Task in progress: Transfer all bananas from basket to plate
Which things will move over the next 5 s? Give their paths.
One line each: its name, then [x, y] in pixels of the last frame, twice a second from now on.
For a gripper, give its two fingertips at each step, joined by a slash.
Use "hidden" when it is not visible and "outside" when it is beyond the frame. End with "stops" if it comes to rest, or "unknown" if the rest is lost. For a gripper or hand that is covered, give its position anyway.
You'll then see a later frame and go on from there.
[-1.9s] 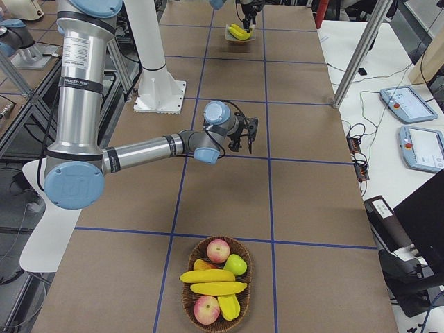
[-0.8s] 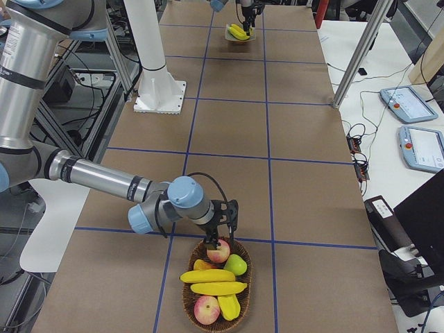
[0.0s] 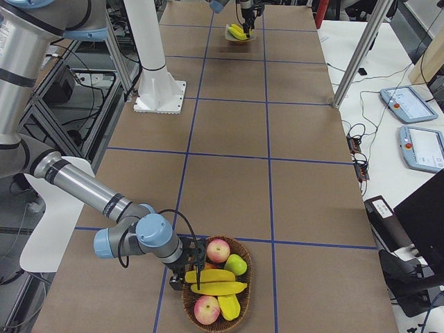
straight yellow banana: [207, 276] [207, 276] [207, 276] [211, 274] [218, 271] [225, 264] [247, 220] [269, 175] [281, 138] [272, 118] [262, 98]
robot's left gripper: [253, 28]/[249, 36] [253, 28]/[249, 36] [253, 28]/[249, 36] [253, 28]/[249, 36] [253, 28]/[249, 36] [253, 28]/[249, 36] [255, 30]/[251, 38] [260, 46]/[258, 53] [262, 54]/[263, 58] [263, 58]/[266, 59] [257, 62]/[262, 61]
robot's right gripper: [190, 257]/[186, 283] [189, 260]/[186, 286] [192, 258]/[190, 283] [192, 262]/[191, 281] [195, 266]/[195, 277] [204, 262]/[205, 273] [225, 239]/[226, 250] [260, 180]/[261, 190] [263, 125]/[263, 133] [250, 98]/[250, 105] [242, 84]/[243, 92]

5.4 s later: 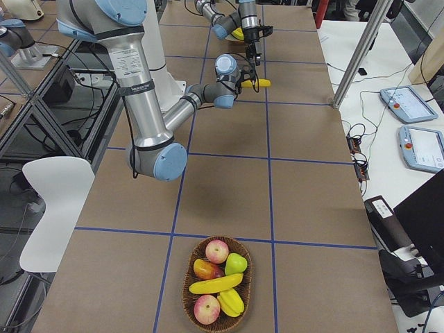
straight yellow banana: [255, 83] [253, 79] [251, 77] [250, 76] [250, 76] [251, 69] [254, 58] [258, 45] [268, 23] [261, 20] [255, 17]
robot's left gripper: [253, 66]/[259, 64] [252, 71]/[258, 69] [252, 73]/[258, 72] [252, 74]/[257, 72] [253, 77]/[255, 76] [251, 77]/[254, 76] [251, 63]/[251, 64] [262, 45]/[261, 47] [270, 23]/[268, 26] [266, 9]/[264, 14] [257, 17]/[255, 22]
robot's right gripper: [239, 80]/[240, 87] [236, 76]/[237, 83] [235, 74]/[236, 81] [234, 73]/[235, 80] [234, 73]/[235, 80] [231, 71]/[233, 87] [230, 80]/[232, 97] [233, 92]/[234, 109] [236, 101]/[237, 118] [238, 106]/[239, 123] [238, 108]/[239, 124]

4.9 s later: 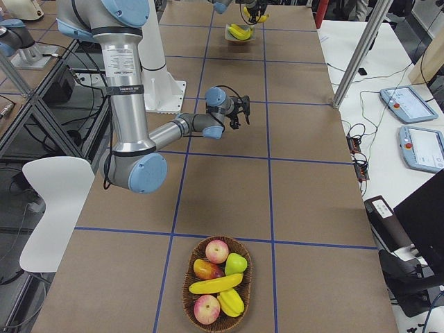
straight yellow banana: [256, 17] [251, 20] [246, 24] [244, 26] [242, 28] stops
robot's left gripper: [258, 16]/[256, 21] [251, 20]/[249, 25] [249, 22]/[247, 27] [250, 18]/[246, 29] [250, 15]/[246, 26] [250, 16]/[245, 27] [250, 23]/[247, 33] [251, 26]/[248, 35] stops
robot's right gripper: [238, 108]/[239, 124] [238, 107]/[239, 124] [238, 107]/[239, 123] [238, 103]/[239, 119] [239, 101]/[239, 118] [242, 114]/[242, 131] [252, 154]/[251, 173] [239, 215]/[241, 238] [221, 250]/[224, 276] [216, 261]/[218, 287] [216, 266]/[218, 293]

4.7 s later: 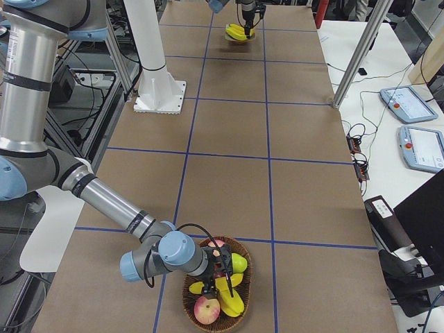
curved yellow banana: [216, 284] [216, 284] [216, 283] [221, 271] [227, 257] [234, 240] [255, 191] [276, 141] [278, 113] [273, 97] [264, 89]
robot's left gripper: [252, 27]/[249, 36] [252, 27]/[249, 37] [252, 27]/[249, 37] [252, 28]/[249, 37] [253, 29]/[250, 38] [254, 30]/[251, 40] [258, 38]/[257, 46] [261, 46]/[261, 52] [260, 51]/[262, 55] [259, 55]/[260, 58] [255, 58]/[255, 59]
robot's right gripper: [216, 262]/[217, 289] [217, 268]/[218, 294] [218, 272]/[219, 292] [220, 273]/[220, 286] [222, 268]/[223, 282] [237, 229]/[238, 242] [254, 183]/[254, 195] [277, 135]/[277, 146] [282, 104]/[280, 113] [273, 90]/[271, 99] [260, 81]/[259, 90]

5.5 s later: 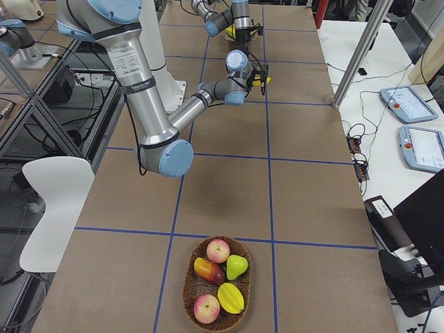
curved yellow banana: [256, 82] [255, 80] [253, 78] [251, 76] [248, 75] [248, 74] [248, 74] [249, 67] [251, 50] [250, 39] [248, 30]
robot's left gripper: [248, 65]/[246, 66] [245, 68]/[242, 69] [244, 69]/[240, 69] [242, 70]/[238, 71] [242, 71]/[238, 72] [241, 73]/[239, 73] [241, 73]/[239, 73] [244, 67]/[243, 68] [248, 48]/[246, 51] [245, 32]/[243, 36] [241, 25]/[238, 30]
robot's right gripper: [253, 77]/[252, 86] [252, 76]/[250, 85] [251, 72]/[250, 80] [248, 70]/[247, 79] [248, 69]/[247, 78] [247, 70]/[246, 78] [247, 68]/[246, 83] [249, 73]/[247, 91] [251, 81]/[249, 98] [252, 84]/[250, 102] [252, 85]/[250, 102]

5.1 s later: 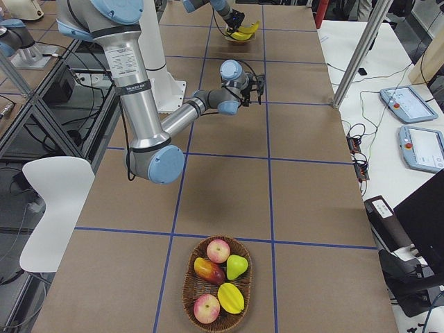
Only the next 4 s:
robot's left gripper: [240, 25]/[238, 29] [237, 23]/[234, 27] [234, 26]/[231, 30] [233, 27]/[230, 31] [233, 28]/[230, 32] [234, 27]/[229, 33] [236, 27]/[229, 39] [239, 31]/[231, 43] [241, 34]/[235, 46]

